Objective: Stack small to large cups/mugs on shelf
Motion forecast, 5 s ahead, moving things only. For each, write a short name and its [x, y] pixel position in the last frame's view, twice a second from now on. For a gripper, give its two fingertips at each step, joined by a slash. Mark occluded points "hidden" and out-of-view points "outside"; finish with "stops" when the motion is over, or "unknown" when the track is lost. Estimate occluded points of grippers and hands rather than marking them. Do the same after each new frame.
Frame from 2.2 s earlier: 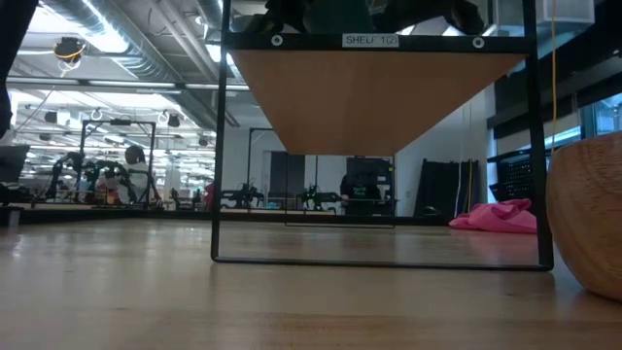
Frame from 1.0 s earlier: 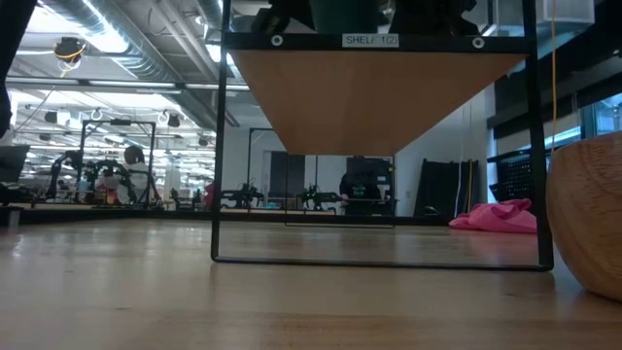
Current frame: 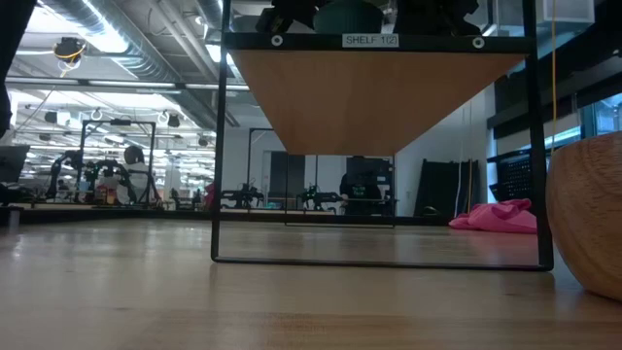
wooden mug with handle: [595, 215] [595, 215] [595, 215] [595, 215] [595, 215] [595, 215] [595, 215] [595, 215] [598, 210] [607, 199] [610, 156]
robot's left gripper: [330, 34]/[337, 26] outside [304, 10]/outside [322, 34]/[328, 25] [325, 35]/[331, 26] outside outside outside outside outside outside
robot's right gripper: [384, 67]/[385, 67] [407, 61]/[408, 61] [429, 33]/[430, 34] [436, 23]/[437, 24] [437, 24]/[437, 25] outside outside outside outside outside outside

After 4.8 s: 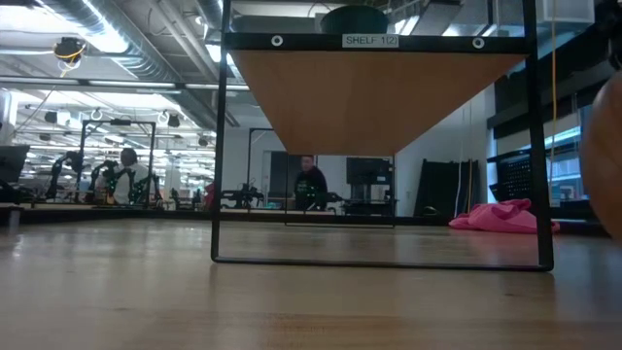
wooden mug with handle: [610, 156] hidden hidden hidden [385, 8] [387, 10] [393, 15] [395, 19] stops
robot's right gripper: outside outside outside outside [376, 5]/[378, 8] [376, 27]/[379, 30] [384, 32]/[388, 35] [382, 34]/[391, 42] outside/[395, 3] outside outside

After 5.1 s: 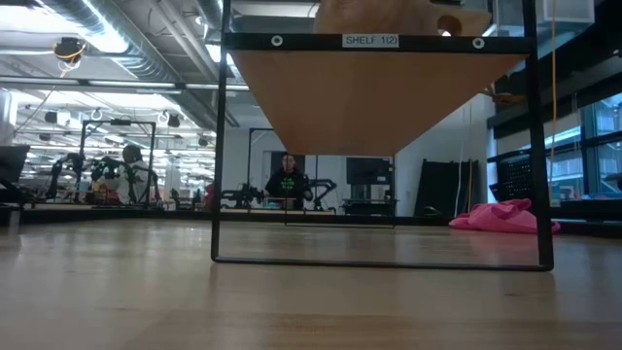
robot's left gripper: outside outside outside outside outside outside outside outside [210, 21]/[205, 11] [198, 87]/[195, 78] [176, 153]/[175, 146]
robot's right gripper: outside outside outside outside outside outside outside outside/[485, 10] [494, 40]/[487, 55] [483, 94]/[480, 105] [486, 116]/[483, 127]

